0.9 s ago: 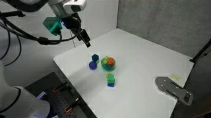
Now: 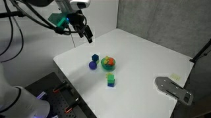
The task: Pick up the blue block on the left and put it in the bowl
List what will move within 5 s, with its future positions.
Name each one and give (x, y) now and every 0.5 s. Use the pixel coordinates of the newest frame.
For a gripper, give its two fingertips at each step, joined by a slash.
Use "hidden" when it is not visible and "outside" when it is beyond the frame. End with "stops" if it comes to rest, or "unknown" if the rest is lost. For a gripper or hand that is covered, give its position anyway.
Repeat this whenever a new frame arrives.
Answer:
dark blue block: (95, 58) (95, 58) (95, 58) (95, 58) (95, 58) (95, 58) (95, 58) (95, 58) (96, 55) (101, 54) (106, 56)
gripper: (90, 43)/(83, 38) (94, 41)/(86, 37) (96, 44)/(88, 40) (95, 50)/(88, 46) (95, 55)/(90, 50) (97, 57)/(92, 54) (98, 58)/(93, 55) (98, 59)/(93, 56) (97, 56)/(94, 54) (102, 54)/(99, 52) (109, 57)/(106, 55)

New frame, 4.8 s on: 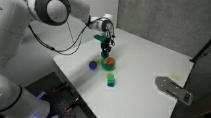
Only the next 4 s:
dark blue block: (105, 55) (108, 58) (107, 60) (105, 63) stops
gripper: (106, 55)/(103, 53) (110, 58)/(107, 56) (110, 60)/(107, 57) (111, 54)/(106, 51) (107, 44)/(102, 42) (106, 38)/(99, 36) (102, 39)/(95, 36) (98, 37)/(91, 33) (95, 30)/(87, 25)

